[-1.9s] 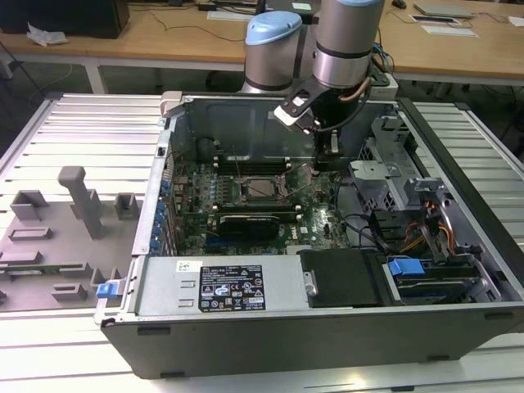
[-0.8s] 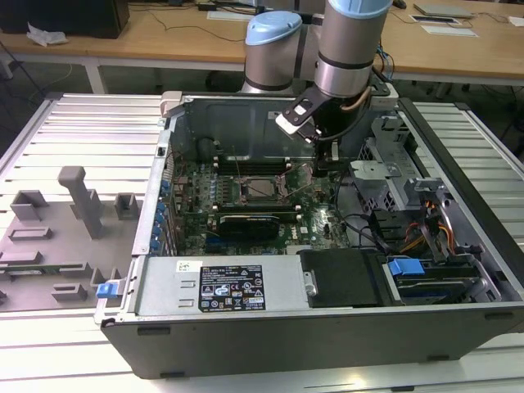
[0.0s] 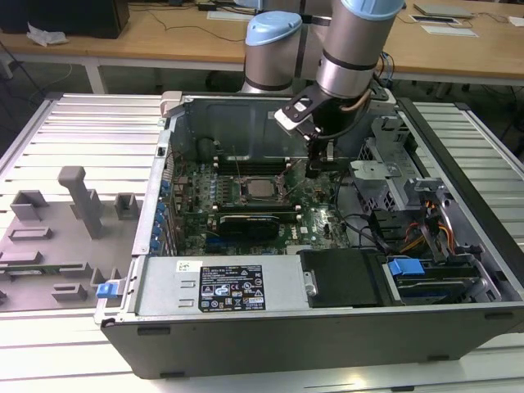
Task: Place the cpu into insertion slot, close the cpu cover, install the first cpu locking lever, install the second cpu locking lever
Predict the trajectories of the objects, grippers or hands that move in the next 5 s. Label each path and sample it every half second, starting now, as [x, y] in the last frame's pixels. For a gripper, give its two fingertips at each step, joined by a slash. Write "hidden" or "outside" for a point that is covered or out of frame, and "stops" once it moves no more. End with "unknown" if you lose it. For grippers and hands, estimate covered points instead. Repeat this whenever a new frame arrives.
metal cpu cover: [293, 179] [286, 177] [274, 180] [263, 186] stops
gripper: [311, 176]/[311, 176] [302, 176]/[302, 176] [289, 176]/[289, 176] [285, 176]/[285, 176] [281, 177]/[281, 176] [275, 178]/[275, 178] [266, 182]/[266, 182] stops

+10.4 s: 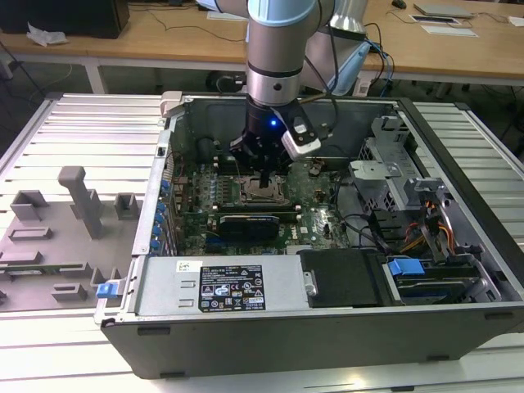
gripper: [264, 185]/[264, 185] [264, 183]/[264, 183] [265, 179]/[265, 179] [265, 178]/[265, 178] [265, 178]/[265, 178] [265, 178]/[265, 178] [265, 178]/[265, 178] [262, 178]/[262, 178] [257, 178]/[257, 178] [252, 178]/[251, 178] [244, 178]/[244, 178]

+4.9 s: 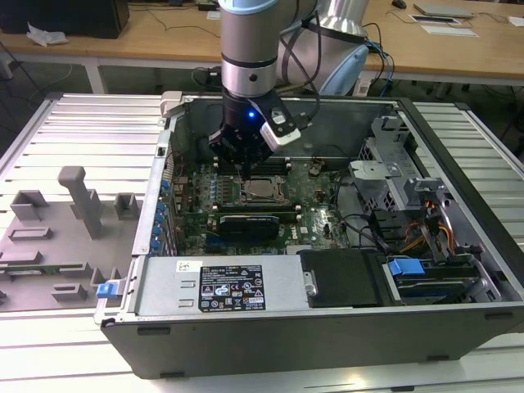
metal cpu locking lever: [237, 163] [237, 163] [237, 163] [237, 163] [242, 165] [247, 166] [252, 168] [257, 170] stops
gripper: [246, 178]/[245, 178] [236, 178]/[236, 178] [231, 173]/[231, 173] [231, 169]/[230, 169] [229, 161]/[229, 162] [232, 161]/[232, 161] [247, 161]/[247, 162] [253, 162]/[253, 162] [255, 163]/[255, 163] [263, 163]/[263, 163] [264, 164]/[264, 164]

